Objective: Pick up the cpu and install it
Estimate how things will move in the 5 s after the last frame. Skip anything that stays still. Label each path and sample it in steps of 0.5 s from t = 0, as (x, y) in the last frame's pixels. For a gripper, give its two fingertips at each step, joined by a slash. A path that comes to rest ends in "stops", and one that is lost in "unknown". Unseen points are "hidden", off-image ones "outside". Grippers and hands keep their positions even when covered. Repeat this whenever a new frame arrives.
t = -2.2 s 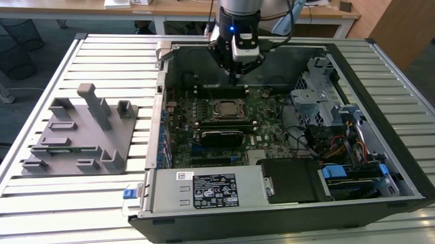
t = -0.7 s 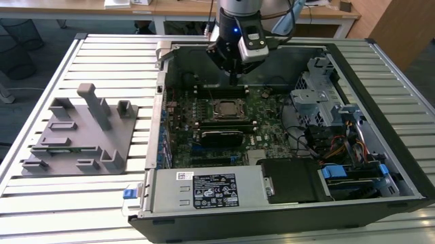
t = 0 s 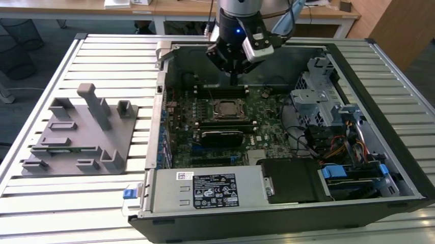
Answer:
gripper: (232, 88)/(232, 88) (231, 88)/(231, 88) (225, 88)/(225, 88) (222, 89)/(222, 89) (218, 90)/(218, 90) (213, 91)/(212, 91) (207, 94)/(207, 94) (204, 94)/(204, 94) (202, 93)/(202, 93) stops

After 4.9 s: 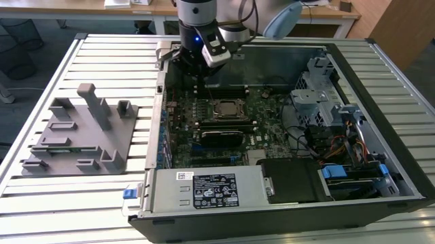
metal CPU socket lever: (211, 94) (211, 94) (211, 94) (212, 93) (218, 93) stops
gripper: (201, 91)/(201, 91) (201, 89)/(201, 89) (203, 89)/(203, 89) (207, 89)/(207, 89) (213, 89)/(212, 89) (214, 88)/(214, 88) (215, 89)/(214, 89) (216, 89)/(216, 89) (218, 90)/(218, 90) (220, 91)/(219, 91) (222, 91)/(221, 91)

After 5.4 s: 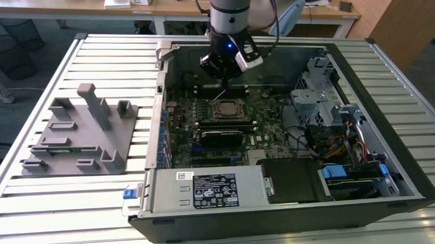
gripper: (224, 91)/(224, 91) (226, 92)/(226, 92) (227, 92)/(227, 93) (228, 94)/(228, 94) (231, 95)/(230, 95) (231, 96)/(231, 96) (231, 98)/(231, 98) stops

